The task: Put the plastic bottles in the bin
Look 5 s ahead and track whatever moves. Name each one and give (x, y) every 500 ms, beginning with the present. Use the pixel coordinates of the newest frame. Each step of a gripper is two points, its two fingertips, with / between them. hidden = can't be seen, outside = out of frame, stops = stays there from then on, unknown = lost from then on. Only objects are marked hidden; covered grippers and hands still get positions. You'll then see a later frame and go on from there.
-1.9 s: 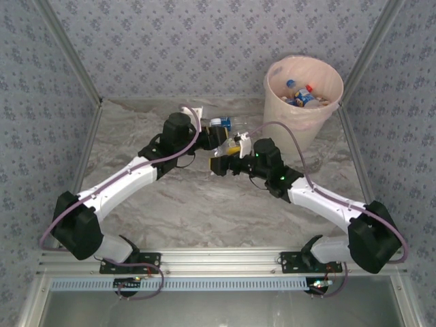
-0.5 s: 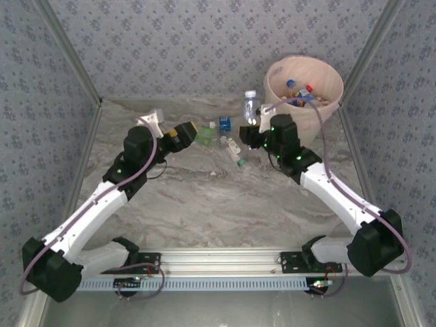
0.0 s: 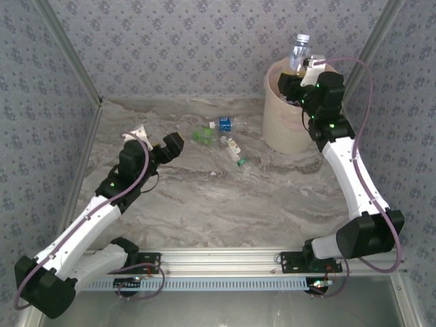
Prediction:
clear bottle with white cap: (296, 67) (320, 67) hidden hidden (313, 79) (313, 79) (313, 79) (313, 79) (313, 79) hidden hidden
white-label bottle with green band: (237, 155) (237, 155) (237, 155) (237, 155) (237, 155) (237, 155) (236, 155) (239, 145) (250, 116) (278, 81) (300, 69)
robot's left gripper: (159, 145)/(178, 135) (152, 150)/(172, 140) (151, 151)/(171, 141) (153, 153)/(173, 143) (154, 155)/(174, 145) (155, 156)/(175, 145) (154, 158)/(174, 147) (153, 159)/(173, 148) (154, 159)/(174, 149) (156, 160)/(176, 150) (160, 162)/(179, 152)
robot's right gripper: (282, 74)/(294, 74) (311, 74)/(322, 76) (318, 78)/(345, 82) (284, 80)/(313, 80) (227, 130)/(250, 124) (222, 146)/(242, 137) (226, 155)/(238, 149) (230, 144)/(241, 139) (238, 109)/(250, 104) (274, 64)/(289, 62) (297, 57)/(310, 60)

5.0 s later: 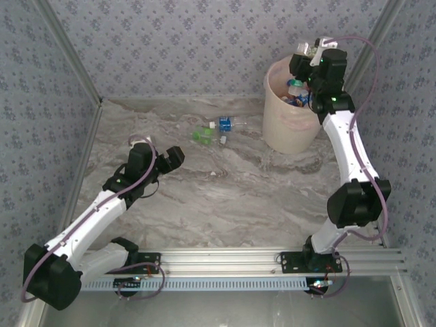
white-label bottle with green band: (300, 69) (290, 93) stops
green-label bottle: (208, 136) (208, 136) (208, 136) (208, 136) (208, 136) (205, 139) (202, 143) (194, 143) (199, 140) (209, 140) (218, 141)
robot's left gripper: (160, 162)/(179, 152) (160, 163)/(180, 153) (164, 159)/(184, 151) (178, 146)/(196, 133) (189, 143)/(201, 126) (191, 141)/(200, 127) (187, 143)/(194, 132) (181, 136)/(190, 128) (188, 124)/(198, 119) (203, 128)/(213, 124) (207, 127)/(222, 123)
robot's right gripper: (296, 57)/(310, 59) (287, 58)/(312, 66) (290, 64)/(316, 70) (258, 107)/(283, 104) (273, 134)/(301, 132) (282, 140)/(312, 138) (278, 139)/(307, 137) (246, 142)/(269, 140) (214, 147)/(233, 140) (199, 146)/(217, 139) (204, 145)/(214, 141)

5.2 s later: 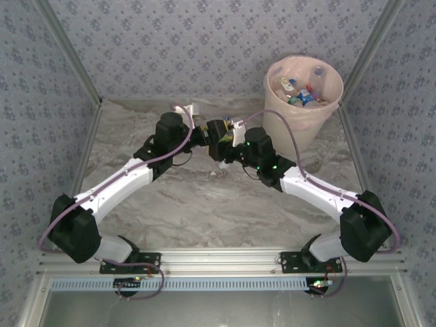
clear bottle with white cap: (316, 82) (316, 82) hidden hidden hidden hidden (323, 82) (323, 82) (323, 82) stops
green-label bottle: (221, 141) (244, 135) (282, 97) (300, 80) (308, 76) hidden (310, 82) stops
robot's left gripper: (209, 129)/(226, 124) (204, 127)/(220, 123) (181, 136)/(200, 130) (171, 140)/(190, 134) (170, 140)/(190, 134) (170, 140)/(189, 134) (174, 146)/(193, 139) (169, 150)/(187, 141) (167, 153)/(185, 142) (169, 157)/(187, 146) (171, 157)/(189, 147)
robot's right gripper: (209, 144)/(219, 141) (233, 140)/(245, 137) (269, 103)/(284, 102) (308, 75)/(324, 77) (296, 71)/(320, 73) (288, 71)/(315, 72) (231, 94)/(253, 83) (224, 124)/(238, 109) (219, 116)/(233, 102) (220, 117)/(234, 110) (218, 128)/(232, 119)

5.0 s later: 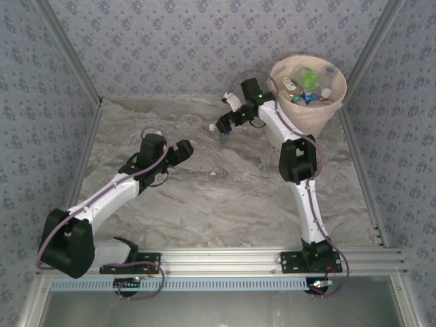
blue-label bottle: (229, 127) (228, 129) (227, 130) (229, 129) (232, 126) (235, 123) (257, 103) (284, 79) hidden (287, 89) (287, 89)
robot's left gripper: (171, 157)/(189, 147) (171, 158)/(189, 147) (171, 159)/(188, 148) (171, 159)/(188, 148) (171, 159)/(188, 148) (170, 159)/(187, 148) (171, 160)/(188, 149) (171, 160)/(188, 148) (169, 161)/(186, 149) (153, 151)/(172, 139) (128, 151)/(150, 139)
robot's right gripper: (218, 128)/(232, 119) (216, 131)/(229, 117) (221, 139)/(231, 124) (223, 152)/(231, 137) (224, 142)/(231, 133) (231, 132)/(241, 123) (242, 116)/(255, 109) (285, 76)/(300, 72) (286, 82)/(306, 77) (284, 87)/(313, 83) (296, 115)/(325, 118)

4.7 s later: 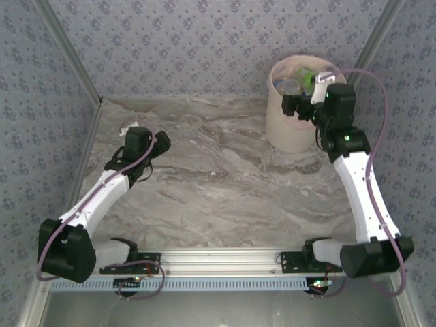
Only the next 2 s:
robot's left gripper: (142, 150)/(162, 138) (118, 158)/(141, 146) (121, 158)/(144, 153) (128, 155)/(151, 155) (121, 158)/(144, 156)
robot's right gripper: (289, 96)/(317, 95) (306, 134)/(334, 141) (310, 162)/(333, 172) (295, 156)/(318, 160) (291, 155)/(314, 157)

